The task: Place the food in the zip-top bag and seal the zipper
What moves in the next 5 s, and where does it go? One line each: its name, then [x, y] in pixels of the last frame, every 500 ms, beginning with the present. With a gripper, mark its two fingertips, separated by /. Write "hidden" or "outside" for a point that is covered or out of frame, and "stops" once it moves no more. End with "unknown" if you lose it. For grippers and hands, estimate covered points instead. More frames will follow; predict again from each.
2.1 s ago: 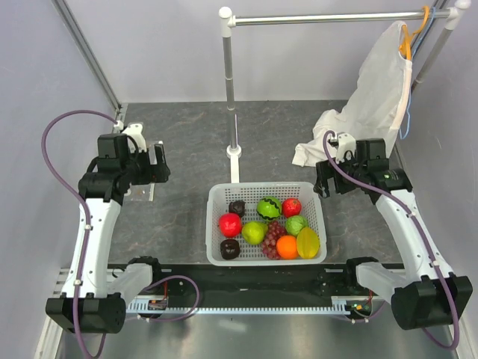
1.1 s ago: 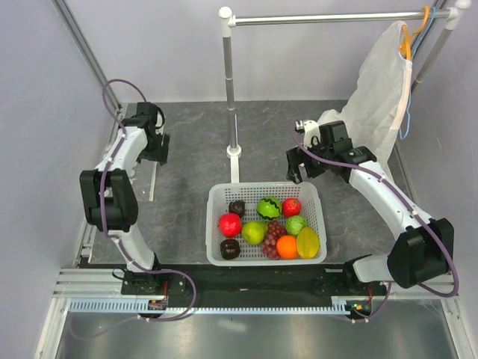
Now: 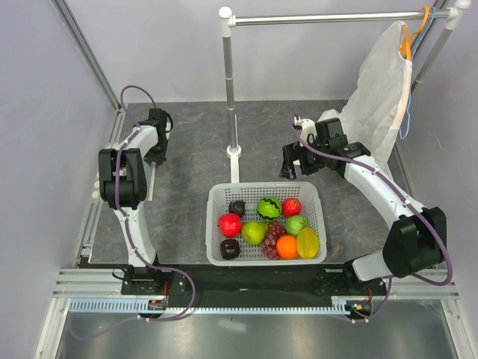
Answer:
clear dotted zip-top bag: [137, 171] [137, 169] [161, 160] [188, 172] [193, 179] [190, 185] [194, 194] [194, 194] [186, 196] [185, 202] [192, 204]
robot's left gripper: [151, 165]/[156, 166] [155, 161]/[155, 161] [165, 150]/[165, 150] [190, 168]/[190, 168] [193, 171]/[193, 171] [162, 176]/[164, 176] [165, 182]/[179, 185] [180, 185]/[180, 185] [151, 182]/[151, 182] [175, 194]/[175, 194] [180, 194]/[180, 194]
robot's right gripper: [281, 175]/[300, 167] [278, 165]/[297, 156] [248, 155]/[263, 149] [199, 180]/[212, 176] [193, 179]/[193, 179] [208, 186]/[208, 186] [202, 194]/[202, 194] [200, 192]/[200, 192] [221, 195]/[221, 195] [229, 201]/[243, 192] [257, 198]/[270, 175]

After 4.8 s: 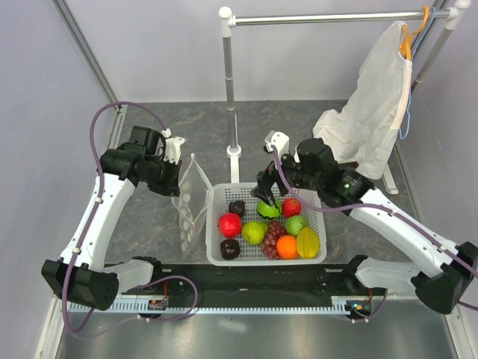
small striped toy watermelon: [269, 208] [269, 208] [269, 208] [271, 206] [243, 174] [192, 187] [195, 198] [194, 207] [187, 214] stops
robot's right gripper: [251, 192]/[266, 171] [265, 214]/[278, 194] [263, 215]/[280, 200] [261, 214]/[276, 203] [232, 172]/[248, 159] [185, 195]/[198, 182] [192, 205]/[208, 189] [206, 196]/[222, 175] [273, 230]/[282, 205] [271, 235]/[275, 208] [256, 244]/[249, 219]

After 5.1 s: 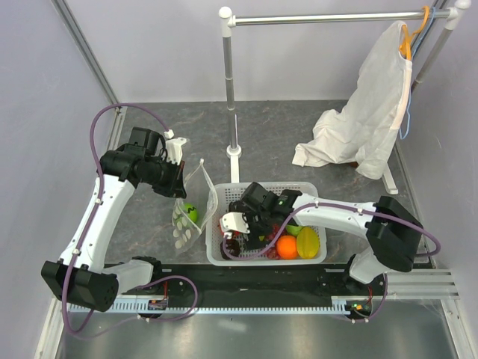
yellow-green toy pear: [255, 232] hidden [205, 182] [203, 190] [198, 206] [196, 212] stops
light green toy cabbage: [297, 225] [297, 225] [297, 225] [297, 225] [297, 225] [297, 225] [297, 225] [297, 225] [296, 225] [270, 203] [217, 172]
yellow toy starfruit: [308, 243] [308, 243] [308, 243] [308, 243] [308, 243] [308, 243] [308, 243] [308, 243] [307, 243] [302, 240] [299, 236]
robot's right gripper: [257, 245]/[250, 220] [255, 236]/[250, 217] [222, 203]/[226, 180] [193, 202]/[202, 184] [216, 196]/[227, 172] [294, 235]/[296, 214] [294, 230]/[302, 211] [291, 232]/[301, 213] [291, 235]/[299, 218] [274, 215]/[284, 197] [208, 175]/[220, 160]

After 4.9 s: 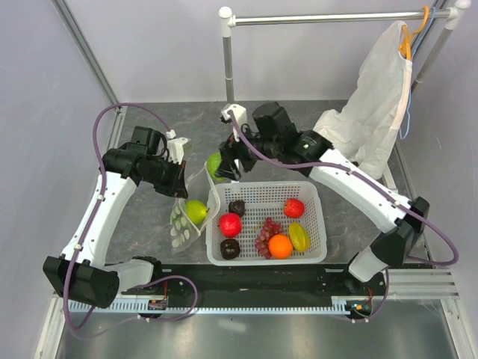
clear dotted zip-top bag: [193, 210] [193, 210] [193, 209] [193, 208] [193, 204] [191, 197] [185, 197] stops
small striped toy watermelon: [185, 216] [185, 216] [185, 216] [187, 215] [187, 215] hidden [196, 207] stops
yellow-green toy pear: [196, 212] [192, 217] [188, 223] [184, 227] [187, 226] [194, 222] stops
light green toy cabbage: [220, 166] [209, 192] [200, 207] [196, 205] [196, 204] [196, 201] [186, 203] stops
large red toy apple: [230, 224] [230, 224] [230, 224] [230, 224] [230, 224] [230, 224] [230, 224] [230, 224] [230, 224] [232, 222] [216, 189]
robot's left gripper: [187, 196]/[187, 196] [187, 196]/[187, 196] [190, 192]/[190, 192] [189, 191]/[189, 191] [183, 189]/[183, 189] [168, 180]/[168, 180] [170, 188]/[170, 188] stops
robot's right gripper: [217, 174]/[228, 158] [194, 188]/[206, 173] [197, 190]/[212, 171] [220, 199]/[232, 189] [215, 196]/[215, 196] [212, 189]/[212, 189] [223, 194]/[234, 181] [232, 236]/[236, 212] [230, 238]/[229, 213] [232, 235]/[231, 216] [220, 202]/[224, 178]

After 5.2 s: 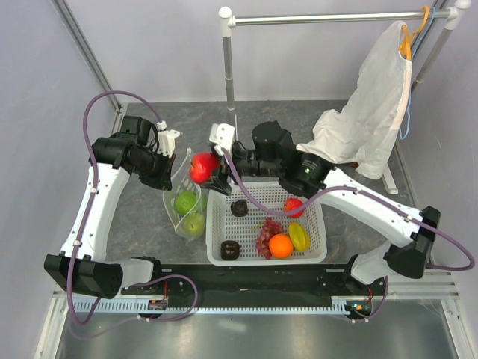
large red toy apple: [204, 168] [192, 184] [195, 195] [199, 204] [199, 204] [201, 203] [200, 205] [200, 207] [200, 209] stops
dark wrinkled toy fruit: [239, 208] [239, 208] [239, 208] [239, 208] hidden hidden hidden hidden [197, 185] [202, 184] [202, 184]
robot's right gripper: [202, 183]/[208, 158] [184, 199]/[190, 178] [193, 195]/[205, 171] [237, 216]/[243, 189] [239, 225]/[238, 200] [242, 221]/[241, 200] [246, 218]/[245, 205] [235, 195]/[237, 179] [200, 201]/[202, 178] [225, 208]/[233, 180] [232, 240]/[245, 223]

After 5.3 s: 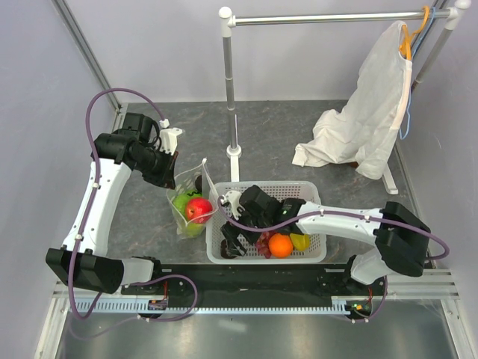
large red toy apple: [199, 210] [196, 213] [196, 213] [196, 214] [196, 214] [196, 214] [195, 215] [195, 215] [191, 214] [187, 212] [183, 211]
dark purple toy plum: [230, 248] [231, 248] [235, 242] [219, 200] [204, 183] [196, 188] [197, 189] [199, 190] hidden hidden hidden
robot's left gripper: [174, 186]/[174, 186] [175, 187]/[175, 187] [175, 187]/[175, 187] [175, 187]/[175, 187] [176, 185]/[176, 185] [177, 185]/[177, 185] [178, 185]/[178, 185] [179, 185]/[179, 185] [177, 177]/[177, 177] [182, 177]/[182, 177] [183, 185]/[193, 191]
robot's right gripper: [229, 252]/[241, 234] [225, 253]/[238, 235] [231, 248]/[241, 235] [229, 215]/[239, 201] [188, 191]/[198, 174] [188, 188]/[204, 165] [216, 190]/[228, 178] [210, 203]/[219, 195] [204, 199]/[204, 199] [184, 190]/[184, 190] [191, 186]/[191, 186]

